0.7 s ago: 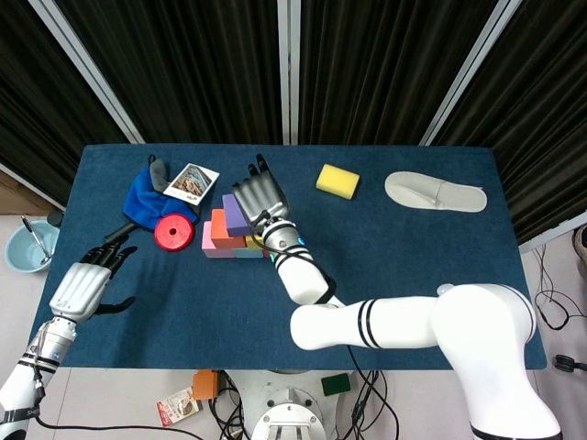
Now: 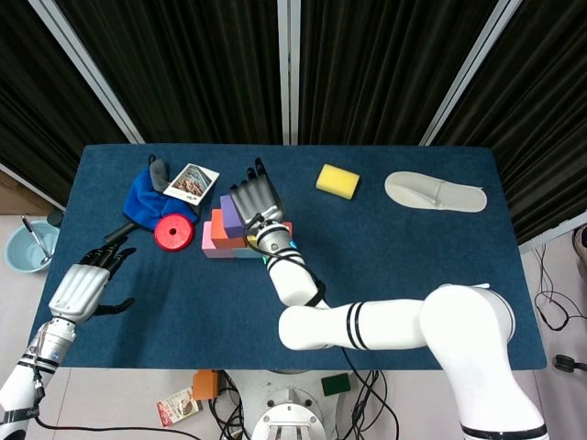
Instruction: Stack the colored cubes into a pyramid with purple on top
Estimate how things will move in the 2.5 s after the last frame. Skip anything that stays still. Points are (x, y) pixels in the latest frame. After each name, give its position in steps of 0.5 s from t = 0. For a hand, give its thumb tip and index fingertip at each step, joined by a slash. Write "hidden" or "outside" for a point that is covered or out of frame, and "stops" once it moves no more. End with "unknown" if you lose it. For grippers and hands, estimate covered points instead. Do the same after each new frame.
right robot hand: (243, 209)/(232, 188) (242, 208)/(231, 186) (244, 208)/(233, 186) (247, 209)/(236, 186) (254, 205)/(240, 180) (274, 198)/(259, 166)

